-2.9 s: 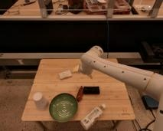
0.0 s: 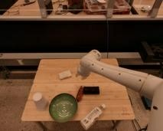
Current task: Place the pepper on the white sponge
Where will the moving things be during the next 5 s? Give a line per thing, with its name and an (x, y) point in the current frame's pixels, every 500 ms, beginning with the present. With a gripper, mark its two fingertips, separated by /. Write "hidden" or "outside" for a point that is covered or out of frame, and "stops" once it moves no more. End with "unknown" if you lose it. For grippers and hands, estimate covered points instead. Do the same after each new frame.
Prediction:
red pepper: (80, 94) (80, 94) (80, 94) (80, 94) (80, 94) (80, 93) (80, 92) (80, 91) (80, 90) (80, 89) (80, 88)
robot's right gripper: (83, 78)/(75, 75) (84, 79)/(75, 75) (85, 86)/(70, 79) (84, 92)/(69, 86) (86, 97)/(70, 89) (87, 97)/(72, 90) (86, 96)/(72, 89) (83, 95)/(74, 91) (83, 95)/(74, 91) (83, 95)/(74, 91) (82, 91)/(74, 87)

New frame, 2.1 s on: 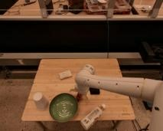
red pepper: (80, 94) (80, 93) (80, 92) (80, 91) (80, 90) (80, 89) (80, 88) (80, 87) (80, 86) (80, 85) (80, 84)
robot's right gripper: (86, 97)/(71, 90) (87, 97)/(72, 90) (86, 96)/(73, 90) (83, 95)/(74, 91) (83, 94)/(74, 91) (83, 94)/(74, 90) (82, 91)/(73, 88) (82, 91)/(73, 87) (82, 89)/(73, 86) (82, 89)/(74, 85) (84, 86)/(75, 82)

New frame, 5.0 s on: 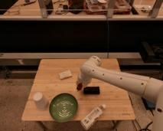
red pepper: (80, 84) (80, 84) (79, 83) (79, 82) (78, 82) (78, 81) (77, 81) (77, 80) (76, 80) (76, 79) (75, 79)
robot's right gripper: (84, 86)/(75, 82) (85, 84)/(76, 81) (84, 82)/(75, 79) (81, 82)/(73, 79) (82, 82)/(73, 78) (81, 80)/(72, 76) (81, 81)/(72, 77) (82, 78)/(74, 74) (80, 78)/(71, 75) (81, 82)/(73, 78) (79, 80)/(71, 76)

